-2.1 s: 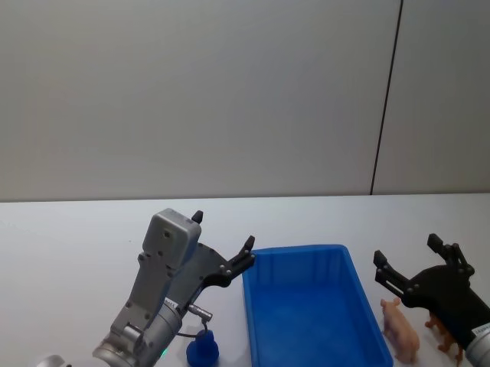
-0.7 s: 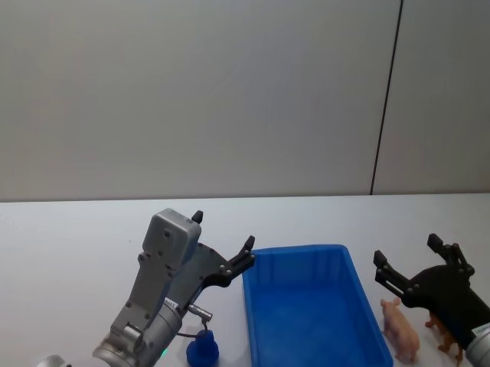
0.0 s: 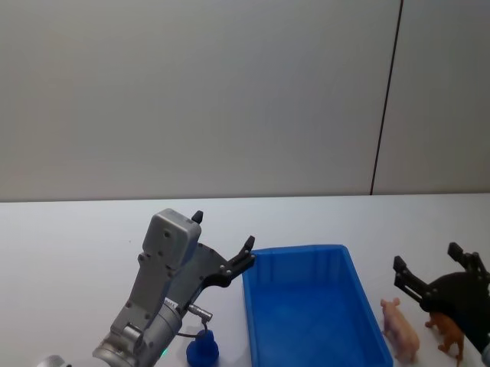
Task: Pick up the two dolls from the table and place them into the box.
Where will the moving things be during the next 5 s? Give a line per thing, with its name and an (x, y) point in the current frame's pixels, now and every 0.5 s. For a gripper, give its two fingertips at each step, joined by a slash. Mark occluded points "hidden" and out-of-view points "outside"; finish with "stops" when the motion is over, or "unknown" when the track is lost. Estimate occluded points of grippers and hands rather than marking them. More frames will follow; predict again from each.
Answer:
brown toy lion: (445, 323) (445, 323) (445, 323) (445, 323) (439, 317) (407, 292) (376, 267) (340, 276) (299, 336) stops
robot's right gripper: (397, 262)/(448, 248) (422, 283)/(474, 272) (429, 308)/(480, 298) (427, 323)/(469, 315) (435, 327)/(455, 323) (432, 293)/(448, 289) (391, 261)/(407, 256) (325, 270)/(342, 261) (300, 280)/(338, 262) (330, 278)/(375, 260) (377, 291)/(426, 278)

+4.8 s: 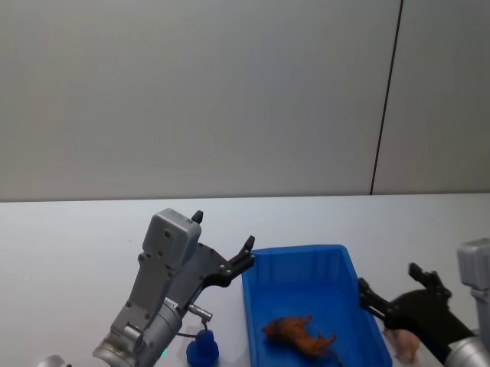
pink toy pig: (400, 330) (400, 330) (400, 330) (400, 330) (400, 330) (399, 320) (390, 281) (350, 272) (330, 297) (326, 315) (326, 315)
robot's right gripper: (359, 283)/(406, 267) (396, 304)/(446, 293) (404, 322)/(453, 312) (391, 332)/(439, 320) (389, 336)/(421, 327) (391, 324)/(409, 319) (382, 287)/(400, 281) (346, 265)/(363, 258) (317, 269)/(347, 255) (341, 266)/(387, 251) (373, 272)/(421, 260)

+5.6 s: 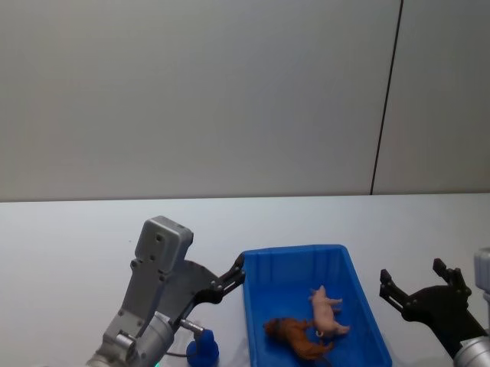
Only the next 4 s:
small blue toy: (203, 350) (203, 350) (203, 350) (203, 350) (203, 350) (207, 341) (222, 311) (253, 279) (281, 270)
robot's left gripper: (189, 238)/(237, 259) (179, 272)/(226, 291) (176, 300)/(223, 320) (184, 320)/(226, 339) (195, 328)/(217, 338) (204, 329)/(214, 334) (217, 297)/(225, 301) (256, 253)/(263, 257) (297, 223)/(323, 242)

